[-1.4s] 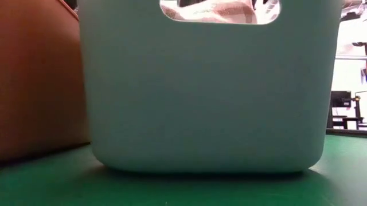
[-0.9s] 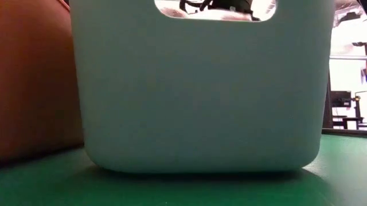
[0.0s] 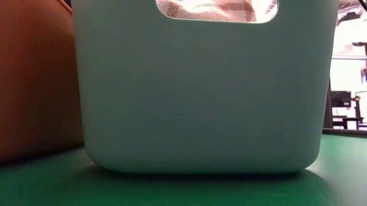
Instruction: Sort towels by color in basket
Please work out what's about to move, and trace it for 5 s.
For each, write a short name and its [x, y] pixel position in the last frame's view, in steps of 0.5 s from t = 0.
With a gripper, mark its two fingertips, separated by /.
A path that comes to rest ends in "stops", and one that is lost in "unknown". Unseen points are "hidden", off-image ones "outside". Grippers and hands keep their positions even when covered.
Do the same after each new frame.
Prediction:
white and brown plaid towel: [208, 15] [205, 24] [210, 24] stops
black robot gripper: [201, 14]/[212, 14] [201, 43]/[213, 43] [192, 41]/[220, 41] [192, 30]/[230, 30] outside outside outside outside outside outside [290, 26]/[315, 29]

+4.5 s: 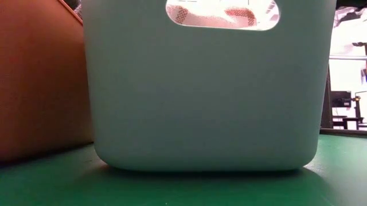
black robot gripper: outside [290, 26]/[315, 29] [288, 38]/[314, 42] [286, 54]/[311, 59] [284, 69]/[310, 74] [284, 72]/[309, 78] [284, 76]/[309, 81] [284, 79]/[309, 85] stops

